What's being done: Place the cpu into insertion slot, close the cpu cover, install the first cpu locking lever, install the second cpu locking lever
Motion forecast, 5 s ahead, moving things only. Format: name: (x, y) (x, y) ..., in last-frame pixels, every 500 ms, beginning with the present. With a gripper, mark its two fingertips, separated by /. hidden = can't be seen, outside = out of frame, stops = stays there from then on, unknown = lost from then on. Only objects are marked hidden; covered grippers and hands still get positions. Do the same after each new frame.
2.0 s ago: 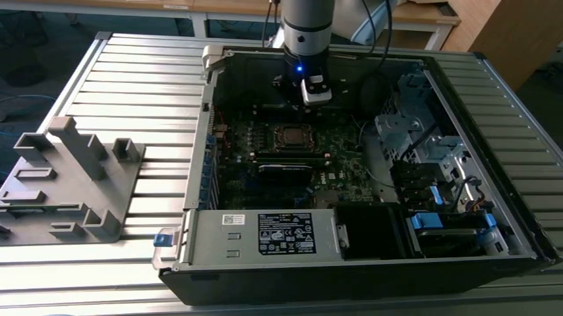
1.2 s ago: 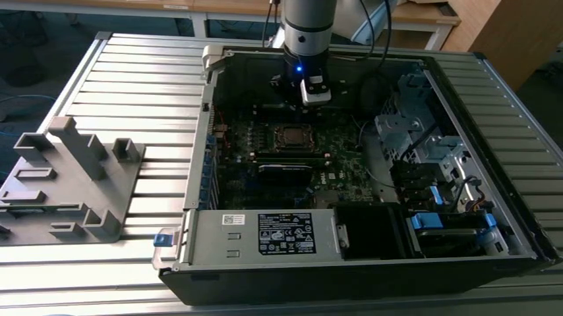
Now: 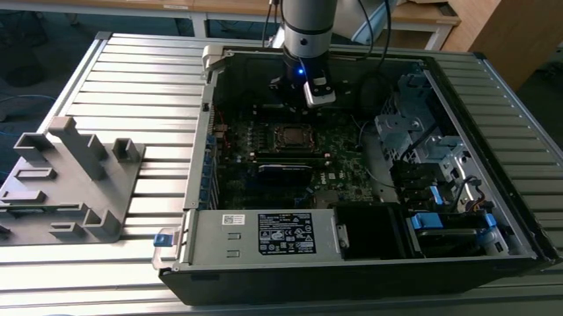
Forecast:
gripper: (300, 120)/(300, 120) (300, 122)/(300, 122) (300, 124)/(299, 124) (299, 126)/(299, 126) (299, 129)/(299, 129) stops

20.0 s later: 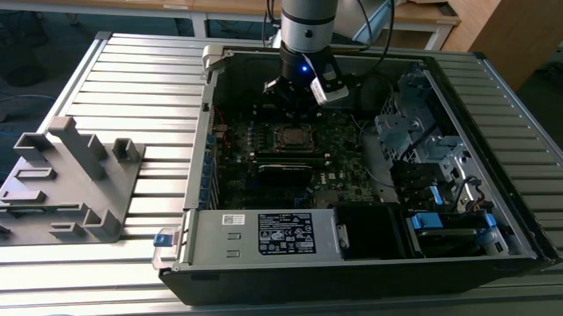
gripper: (298, 127)/(298, 127) (298, 128)/(298, 128) (298, 130)/(298, 130) (299, 132)/(298, 132) (299, 132)/(298, 132) (299, 132)/(299, 132) (299, 135)/(299, 135) (300, 138)/(299, 138) (299, 139)/(299, 139) (296, 140)/(295, 140) (293, 140)/(293, 140)

